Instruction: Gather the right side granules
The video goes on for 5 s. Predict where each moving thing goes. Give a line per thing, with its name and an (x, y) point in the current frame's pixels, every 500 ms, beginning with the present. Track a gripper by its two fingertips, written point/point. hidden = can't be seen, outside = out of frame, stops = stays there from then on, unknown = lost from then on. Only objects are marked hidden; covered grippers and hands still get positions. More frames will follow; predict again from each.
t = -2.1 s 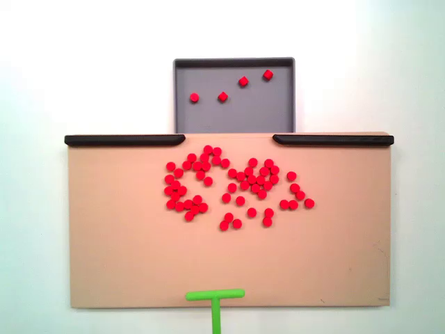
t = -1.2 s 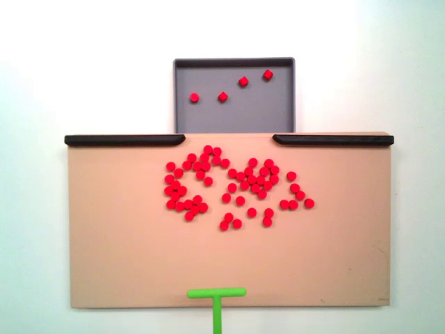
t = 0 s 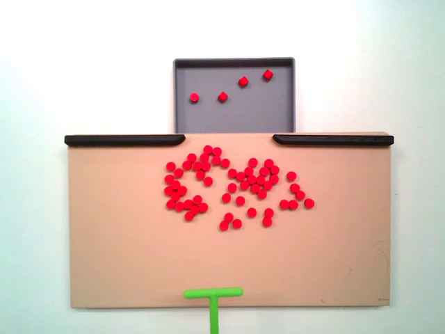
green T-shaped pusher with brown handle: (214, 320) (214, 320) (215, 320) (248, 311) (287, 318) (324, 313) (355, 259) (357, 237) (353, 229) (346, 222) (334, 215)
red granule: (309, 203) (309, 203) (309, 203) (309, 203) (309, 203) (309, 203) (309, 203) (309, 203) (309, 203) (305, 203) (294, 201)
black robot gripper: outside outside outside outside outside (354, 326)/(364, 316) (378, 285)/(389, 261) (378, 261)/(389, 238) (374, 253)/(385, 230) (367, 245)/(377, 222) (355, 237)/(365, 214)

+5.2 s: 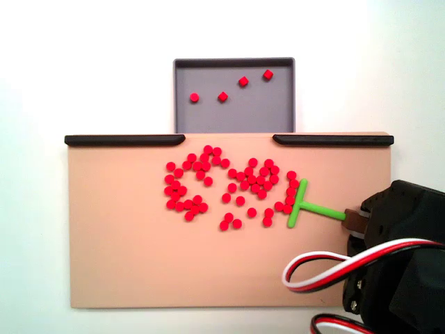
green T-shaped pusher with brown handle: (330, 212) (316, 208) (306, 207) (310, 223) (299, 249) (255, 272) (228, 285) (228, 285) (233, 285) stops
red granule: (294, 184) (282, 181) (271, 181) (266, 182) stops
red granule: (291, 192) (279, 189) (269, 190) (264, 191) stops
red granule: (290, 200) (277, 198) (267, 199) (262, 199) stops
red granule: (288, 209) (275, 207) (265, 208) (261, 208) stops
red granule: (279, 207) (267, 203) (258, 203) (254, 203) stops
red granule: (268, 213) (268, 213) (262, 215) stops
red granule: (267, 222) (267, 222) (262, 225) (259, 227) stops
red granule: (268, 186) (268, 186) (261, 185) stops
red granule: (274, 180) (273, 179) (267, 175) stops
black robot gripper: (350, 234)/(360, 211) (339, 228)/(347, 204) (330, 226)/(337, 203) (333, 244)/(342, 221) (311, 279)/(329, 262) (251, 308)/(278, 302) (215, 320)/(243, 320) (212, 319)/(240, 321) (218, 320)/(245, 321) (222, 320)/(250, 321) (218, 319)/(246, 320)

